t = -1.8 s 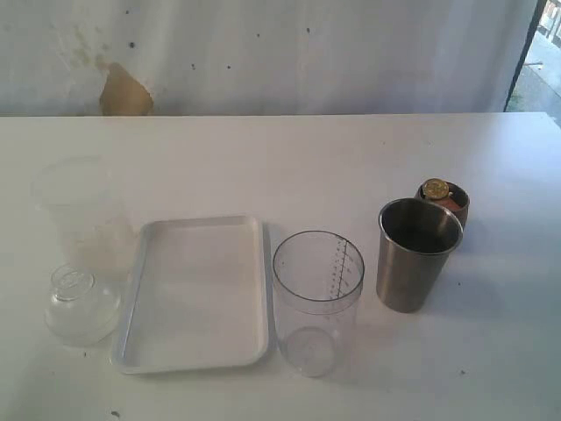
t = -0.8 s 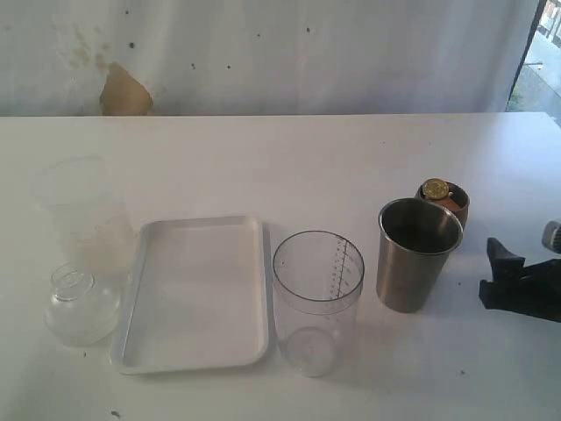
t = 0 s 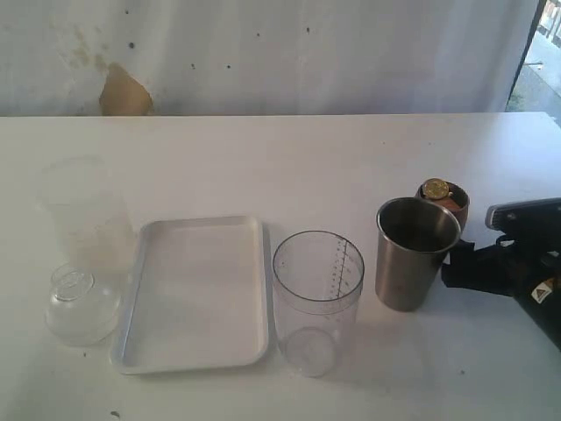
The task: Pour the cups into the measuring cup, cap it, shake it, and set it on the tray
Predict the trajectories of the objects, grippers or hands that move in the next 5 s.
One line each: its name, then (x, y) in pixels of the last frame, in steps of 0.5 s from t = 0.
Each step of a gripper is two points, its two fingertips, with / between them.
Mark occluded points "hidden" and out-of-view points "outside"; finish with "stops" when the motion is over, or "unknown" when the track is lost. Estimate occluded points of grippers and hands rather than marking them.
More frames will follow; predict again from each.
steel cup: (414, 253) (405, 252) (396, 250) (387, 248) (382, 246) stops
gold coin: (436, 189) (436, 189) (436, 189) (436, 189) (436, 187) (436, 186) (437, 185) (437, 185) (437, 183) (439, 181) (443, 175)
brown pieces and gold coins: (445, 202) (445, 202) (445, 202) (445, 202) (444, 201) (442, 200) (442, 199) (442, 199) (441, 197) (442, 194) (445, 189)
robot's right gripper: (450, 237)/(522, 226) (442, 250)/(518, 239) (418, 263)/(486, 245) (412, 237)/(480, 222) (415, 209)/(484, 198) (409, 219)/(475, 209) (405, 209)/(470, 201) (405, 210)/(469, 206) (404, 204)/(468, 200) (401, 208)/(463, 204) (408, 208)/(456, 205)

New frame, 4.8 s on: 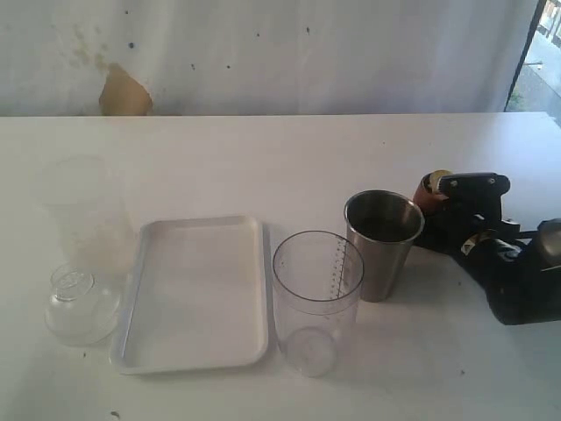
brown wooden cup: (440, 207) (444, 195) (477, 95) (491, 48) (436, 70) (403, 122) (394, 177) (377, 207) (371, 194) (370, 188) (370, 181)
gold coin: (442, 180) (445, 167) (479, 66) (493, 14) (427, 41) (388, 97) (379, 153) (361, 194) hidden (298, 341) (300, 343)
brown pieces and gold coins: (444, 194) (447, 181) (484, 81) (504, 33) (439, 63) (400, 117) (392, 172) (374, 199) (364, 194) (359, 192) (354, 187)
robot's right gripper: (408, 208)/(456, 205) (410, 208)/(459, 204) (441, 89)/(503, 84) (431, 89)/(500, 58) (382, 111)/(441, 63) (362, 165)/(415, 117) (364, 219)/(413, 170) (356, 252)/(393, 186) (353, 237)/(383, 165) (356, 225)/(381, 152) (362, 214)/(376, 140)

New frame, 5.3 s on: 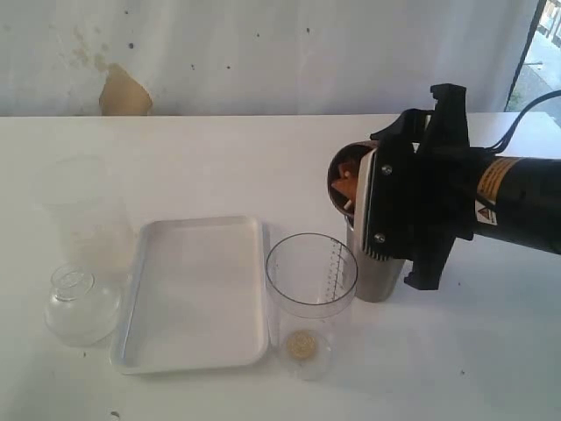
brown wooden cup: (370, 177) (369, 177) (366, 166) (358, 168) (352, 170) (348, 171) (344, 167) (341, 166) (336, 171) (331, 177) (325, 183)
brown pieces and gold coins: (351, 184) (348, 185) (345, 175) (335, 177) (312, 295) (302, 343) stops
robot's right gripper: (365, 216)/(375, 141) (366, 213)/(368, 138) (363, 202)/(366, 126) (356, 202)/(355, 128) (363, 199)/(346, 129) (361, 188)/(335, 123) (354, 175)/(324, 113) (353, 173)/(320, 114) (342, 167)/(316, 102) (329, 179)/(303, 114) (339, 187)/(300, 134)

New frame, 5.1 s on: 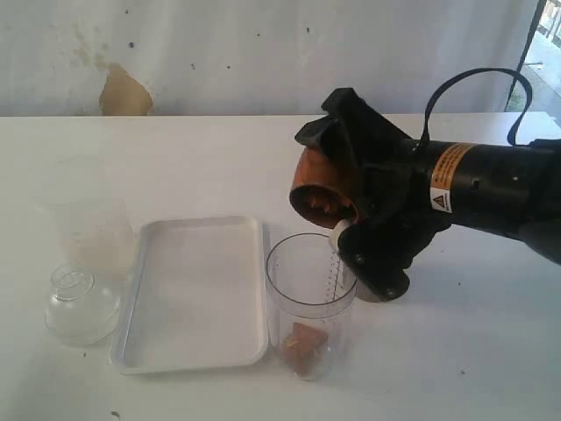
brown wooden cup: (324, 184) (321, 187) (319, 191) (317, 195) (317, 198) (317, 197) (313, 192) (308, 186) (268, 110) (270, 135) (291, 165)
robot's right gripper: (340, 187)/(300, 135) (336, 190)/(296, 139) (331, 194)/(290, 144) (329, 191)/(284, 147) (331, 190)/(281, 154) (331, 188)/(279, 156) (328, 181)/(274, 154) (326, 182)/(274, 151) (232, 123)/(239, 29) (259, 144)/(240, 69) (312, 165)/(263, 128)

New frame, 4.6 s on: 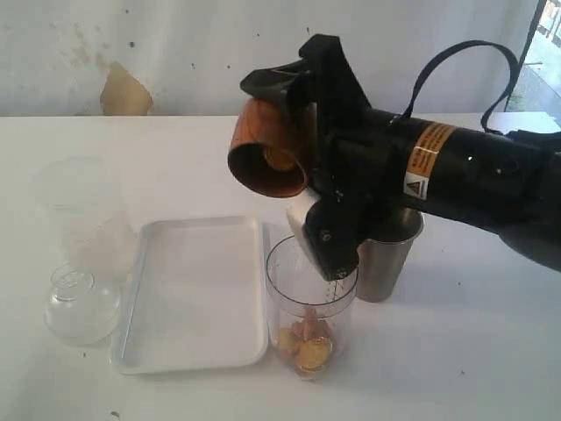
brown wooden cup: (273, 146) (297, 169) (318, 181) (318, 187) (306, 190) (300, 176) (298, 157) (319, 125) (310, 87) (261, 89) (262, 112)
robot's right gripper: (271, 150)/(244, 84) (317, 168)/(267, 135) (322, 151)/(269, 118) (325, 166)/(271, 137) (313, 167)/(262, 131) (313, 165)/(272, 116) (316, 158)/(273, 113) (343, 123)/(333, 55) (294, 116)/(320, 38) (216, 136)/(229, 29) (233, 134)/(223, 27)

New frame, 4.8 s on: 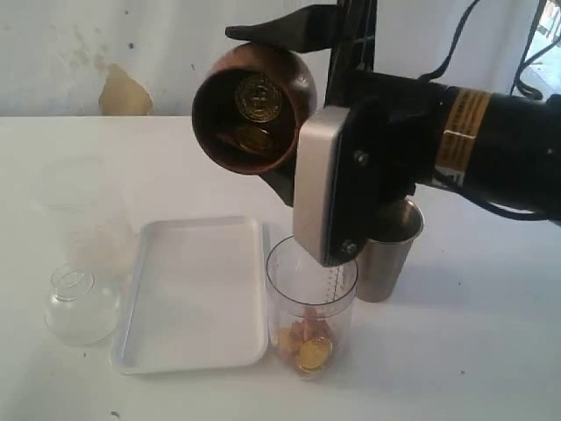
brown wooden cup: (254, 107) (273, 119) (292, 131) (310, 143) (383, 145) (456, 147) (481, 154) (474, 165) (466, 176) stops
robot's right gripper: (223, 142)/(221, 36) (275, 130)/(248, 43) (323, 139)/(268, 106) (323, 135)/(273, 93) (452, 37)/outside (470, 136)/(528, 125) (446, 164)/(496, 162) (429, 182)/(486, 176) (426, 149)/(492, 138) (430, 75)/(507, 60) (407, 85)/(491, 57)

